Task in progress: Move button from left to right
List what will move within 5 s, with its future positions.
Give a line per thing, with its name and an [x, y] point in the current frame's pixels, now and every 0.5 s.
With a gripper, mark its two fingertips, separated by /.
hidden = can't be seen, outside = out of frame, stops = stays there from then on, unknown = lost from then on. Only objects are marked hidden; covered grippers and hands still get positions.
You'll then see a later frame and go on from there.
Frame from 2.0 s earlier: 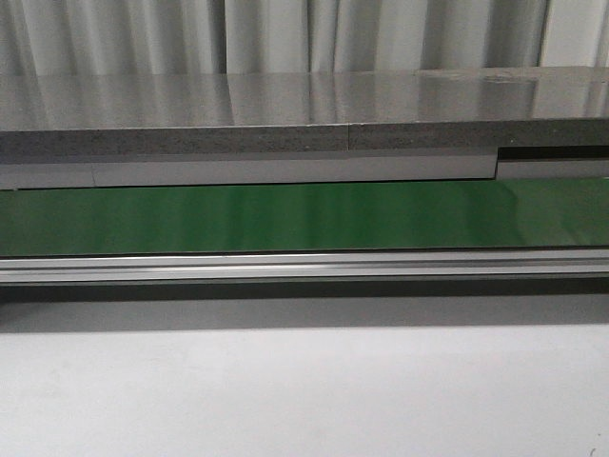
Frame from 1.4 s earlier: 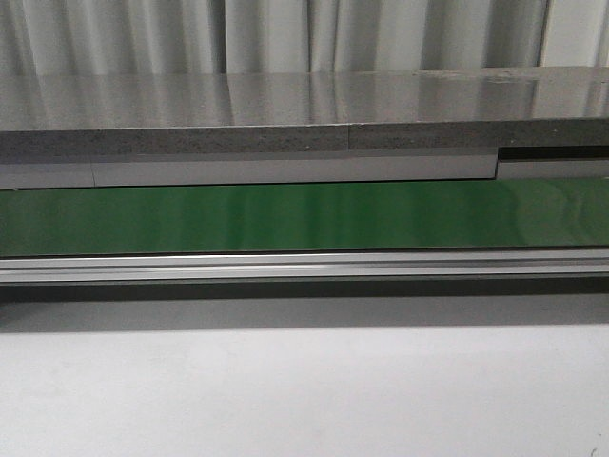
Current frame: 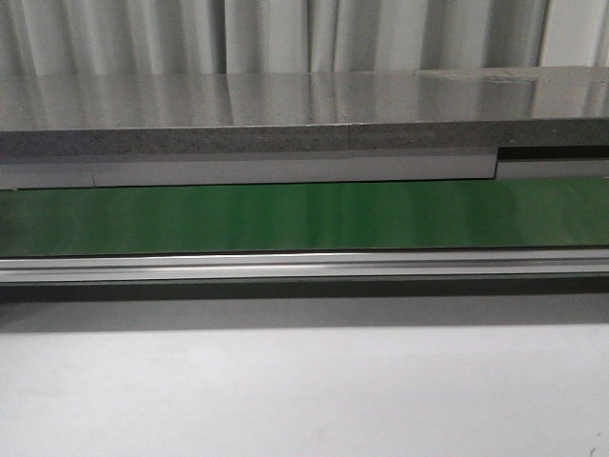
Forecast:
black push button with yellow cap: hidden [6, 196] [23, 206] [53, 208] [92, 208] [134, 207] [177, 207] [219, 205] [262, 204] [305, 204] [348, 203]

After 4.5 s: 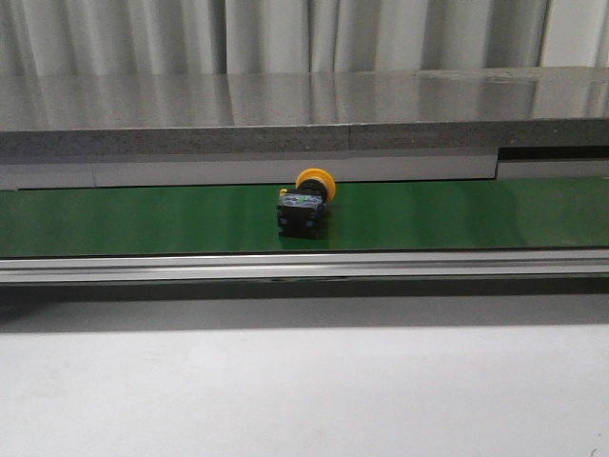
black push button with yellow cap: [305, 204] [348, 203] [390, 202] [432, 202] [477, 200] [512, 198] hidden hidden hidden hidden hidden
robot's right gripper: outside outside outside [565, 83]/outside [486, 142]/[558, 153] [483, 200]/[546, 202] [498, 170]/[539, 171] outside outside outside outside

